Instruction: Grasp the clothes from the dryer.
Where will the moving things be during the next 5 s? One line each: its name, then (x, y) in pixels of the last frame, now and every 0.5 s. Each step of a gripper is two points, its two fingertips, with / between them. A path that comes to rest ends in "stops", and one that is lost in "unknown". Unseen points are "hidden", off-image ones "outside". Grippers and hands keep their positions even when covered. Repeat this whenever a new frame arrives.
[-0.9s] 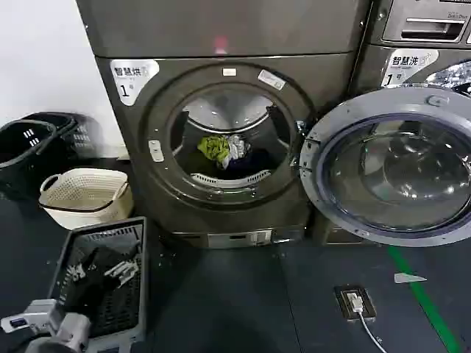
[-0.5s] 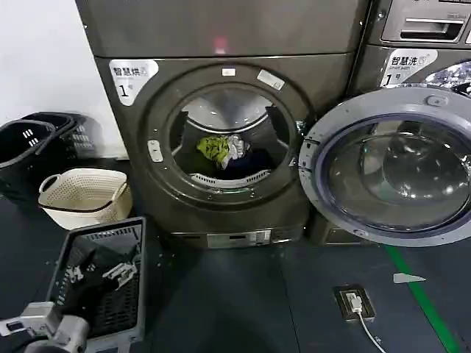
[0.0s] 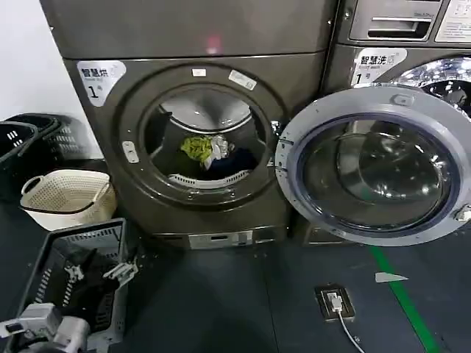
dark navy garment: (230, 163) (218, 164) (208, 165) (204, 168) (204, 175) (203, 184) (200, 193) (198, 202) stops
robot's left gripper: (106, 240)/(139, 238) (107, 239)/(140, 238) (109, 238)/(142, 237) (115, 233)/(148, 233) (116, 230)/(149, 231) (117, 229)/(150, 231) (117, 229)/(150, 231) (120, 218)/(153, 220) (131, 185)/(159, 187) (151, 161)/(175, 161) (164, 141)/(186, 141)

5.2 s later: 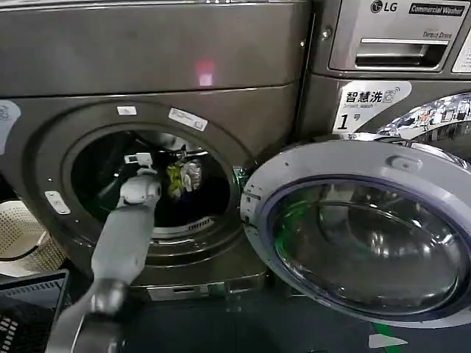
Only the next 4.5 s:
dark navy garment: (198, 202) (198, 202) (198, 202) (198, 202) (198, 202) (199, 203) (199, 203) (199, 199) (196, 190) (185, 175)
robot's left gripper: (167, 137)/(188, 137) (186, 140)/(205, 144) (210, 159)/(222, 173) (198, 189)/(201, 207) (197, 203)/(197, 221) (200, 215)/(200, 217) (204, 215)/(204, 215) (219, 187)/(219, 187) (228, 157)/(228, 157) (206, 129)/(206, 129)

